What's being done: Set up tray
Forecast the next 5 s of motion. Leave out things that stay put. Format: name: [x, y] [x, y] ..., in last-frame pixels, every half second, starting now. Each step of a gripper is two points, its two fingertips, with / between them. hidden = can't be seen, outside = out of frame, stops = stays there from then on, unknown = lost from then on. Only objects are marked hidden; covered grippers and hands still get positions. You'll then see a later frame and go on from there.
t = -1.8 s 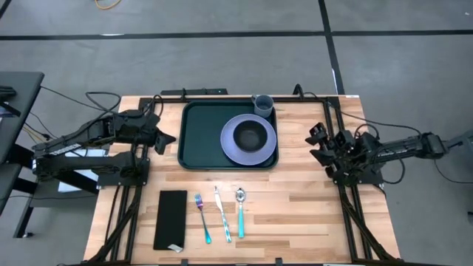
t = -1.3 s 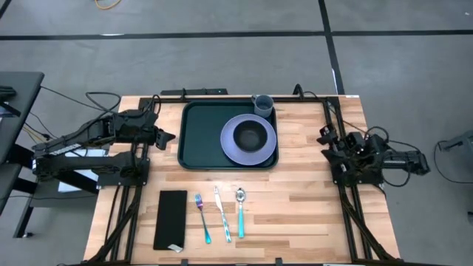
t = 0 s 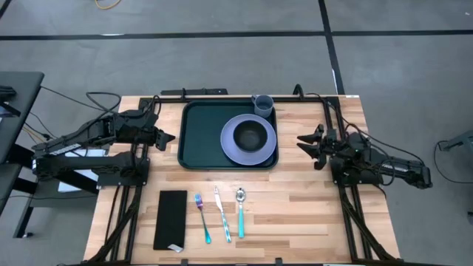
black folded napkin: [171, 220] [171, 220] [171, 220] [171, 220] [171, 220] [171, 220] [171, 220] [171, 219] [173, 215] [177, 202] [181, 180]
robot's left gripper: [175, 136]/[176, 137] [175, 137]/[176, 137] [157, 157]/[158, 158] [157, 169]/[157, 172] [166, 178]/[167, 183] [175, 187]/[176, 192] [173, 192]/[172, 197] [175, 192]/[174, 197] [177, 191]/[177, 191] [178, 183]/[178, 183] [177, 163]/[177, 163]

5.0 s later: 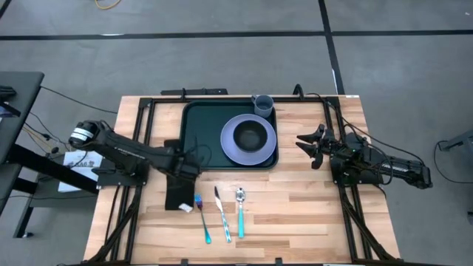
black folded napkin: [181, 180] [184, 162] [194, 139] [199, 134] stops
robot's left gripper: [177, 163]/[177, 163] [182, 144]/[182, 144] [193, 120]/[193, 120] [194, 119]/[194, 119] [196, 119]/[196, 119] [196, 114]/[197, 119] [199, 135]/[203, 140] [190, 156]/[194, 161] [184, 171]/[189, 175] [196, 198]/[202, 198] [199, 210]/[205, 210]

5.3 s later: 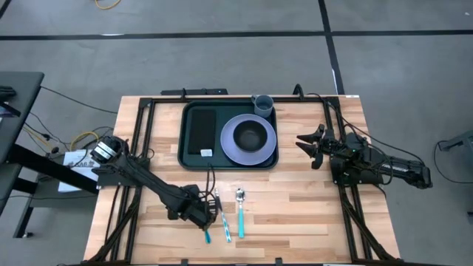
iridescent fork: [202, 218] [202, 218] [202, 218] [199, 212] [191, 177] [184, 142] [188, 127] [192, 130] stops
robot's left gripper: [197, 213]/[204, 212] [200, 219]/[207, 219] [202, 217]/[204, 216] [201, 216]/[201, 216] [201, 187]/[201, 187] [185, 137]/[185, 137] [186, 126]/[186, 126] [193, 130]/[193, 130] [196, 127]/[196, 127] stops

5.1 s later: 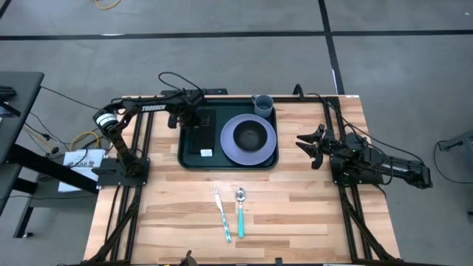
robot's left gripper: [194, 128]/[197, 128] [204, 117]/[208, 117] [214, 157]/[218, 156] [214, 197]/[218, 197] [223, 217]/[228, 217] [223, 218]/[228, 217] [222, 221]/[226, 221] [224, 223]/[226, 223] [224, 218]/[225, 218] [223, 218]/[226, 218] [222, 213]/[232, 213]

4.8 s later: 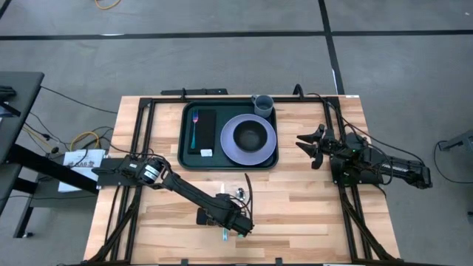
spoon with teal handle: [241, 212] [241, 212] [241, 212] [241, 212] [239, 212] [234, 197] [209, 148] [202, 134] [200, 130] stops
robot's left gripper: [219, 218]/[228, 218] [235, 213]/[245, 213] [238, 212]/[246, 212] [235, 218]/[244, 219] [238, 219]/[240, 219] [238, 209]/[240, 209] [204, 150]/[206, 151] [201, 124]/[202, 124] [199, 132]/[201, 132] stops

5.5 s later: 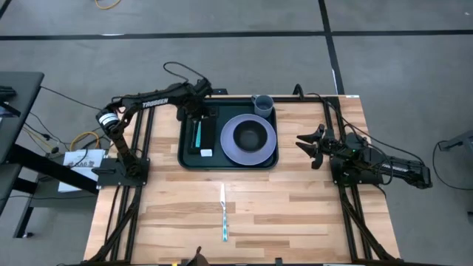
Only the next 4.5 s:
knife with patterned handle: [224, 212] [224, 212] [224, 212] [224, 212] [224, 212] [224, 212] [224, 211] [225, 208] [222, 168] [218, 118]
robot's left gripper: [204, 121]/[208, 120] [216, 142]/[220, 143] [220, 201]/[225, 200] [223, 216]/[227, 216] [225, 221]/[229, 222] [222, 221]/[226, 222] [223, 223]/[225, 224] [225, 221]/[225, 221] [216, 202]/[217, 203] [216, 131]/[217, 131]

